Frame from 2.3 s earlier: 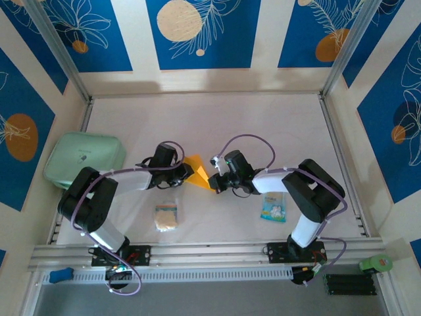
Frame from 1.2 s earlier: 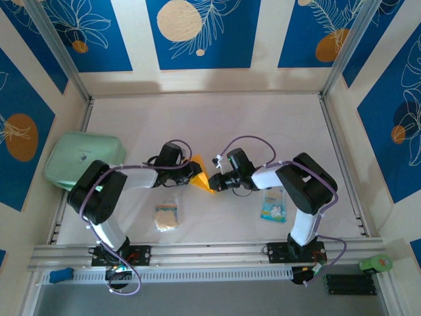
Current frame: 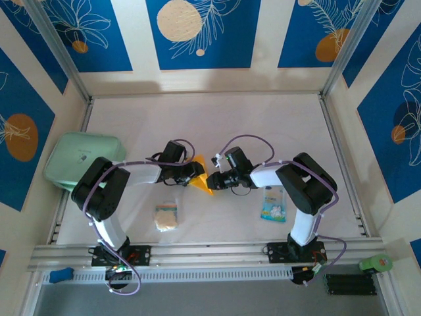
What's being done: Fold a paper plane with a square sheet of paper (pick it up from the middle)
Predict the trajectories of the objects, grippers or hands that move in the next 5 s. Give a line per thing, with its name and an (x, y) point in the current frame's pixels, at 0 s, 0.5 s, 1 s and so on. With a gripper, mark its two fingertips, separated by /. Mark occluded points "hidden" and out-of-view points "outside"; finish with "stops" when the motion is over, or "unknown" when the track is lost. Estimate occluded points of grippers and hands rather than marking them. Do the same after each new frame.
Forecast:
robot's left gripper: (197, 180)/(204, 174) (196, 174)/(204, 168) (201, 170)/(204, 168) (204, 171)/(206, 170) (204, 172)/(206, 170) (200, 167)/(202, 166) (201, 171)/(202, 170) stops

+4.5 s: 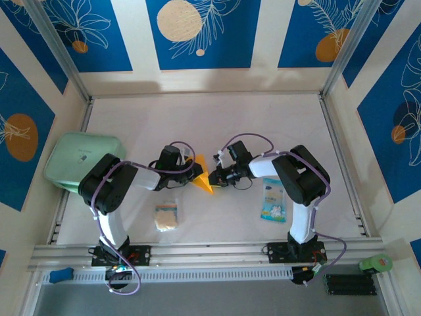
robot's right gripper: (208, 185)/(209, 185) (208, 184)/(209, 185) (207, 184)/(209, 184) (210, 187)/(212, 188) (211, 183)/(215, 184) (207, 183)/(209, 183) (207, 185)/(209, 186) (208, 187)/(209, 187) (209, 188)/(210, 188) (211, 189)/(212, 189) (214, 192)/(215, 192)

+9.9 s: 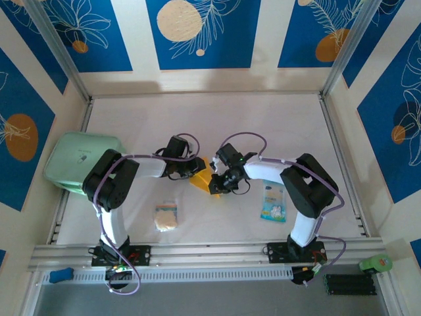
robot's left gripper: (202, 171)/(205, 169) (202, 171)/(205, 169) (202, 170)/(205, 168) (202, 169)/(205, 168) (208, 176)/(210, 175) stops
robot's right gripper: (212, 193)/(214, 192) (213, 194)/(215, 194) (213, 194)/(215, 194) (214, 195)/(215, 195) (214, 195)/(215, 195) (214, 195)/(215, 195) (212, 184)/(213, 184) (212, 190)/(212, 190) (215, 191)/(215, 191) (217, 195)/(217, 195) (221, 193)/(221, 193)

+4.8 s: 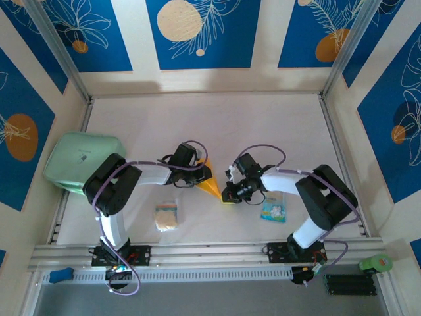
robot's left gripper: (208, 178)/(211, 177) (208, 178)/(211, 177) (209, 176)/(212, 174) (211, 183)/(212, 182) (210, 182)/(212, 182) (205, 174)/(207, 174) (199, 167)/(201, 166) (191, 157)/(193, 156) (177, 142)/(183, 139) (173, 167)/(181, 160) (173, 166)/(182, 157)
robot's right gripper: (223, 201)/(223, 201) (215, 188)/(215, 188) (216, 191)/(216, 191) (216, 192)/(216, 192) (216, 192)/(216, 192) (217, 192)/(217, 192) (217, 192)/(217, 192) (217, 192)/(217, 192) (212, 175)/(216, 175) (212, 167)/(218, 169) (210, 169)/(215, 170)

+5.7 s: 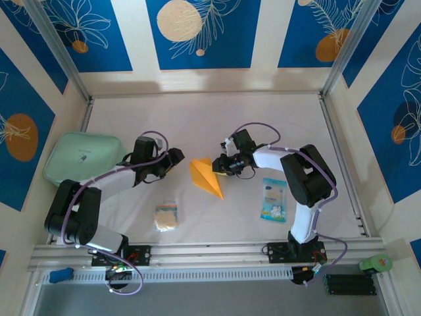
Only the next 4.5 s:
orange folded paper plane: (205, 176) (204, 173) (201, 164) (199, 159) (199, 159) (192, 158) (180, 156) (176, 159) (181, 163) (183, 166)
robot's left gripper: (174, 167)/(184, 158) (177, 166)/(186, 157) (188, 162)/(194, 152) (196, 155)/(199, 149) (199, 153)/(200, 150) (198, 152)/(199, 152) (184, 144)/(185, 144) (180, 151)/(181, 151) (183, 157)/(187, 159) (195, 166)/(203, 169)
robot's right gripper: (213, 171)/(217, 172) (212, 173)/(212, 174) (208, 156)/(208, 156) (207, 154)/(207, 154) (206, 154)/(206, 154) (210, 151)/(214, 155) (233, 147)/(243, 150) (240, 153)/(250, 156) (241, 155)/(251, 158) (243, 156)/(253, 160)

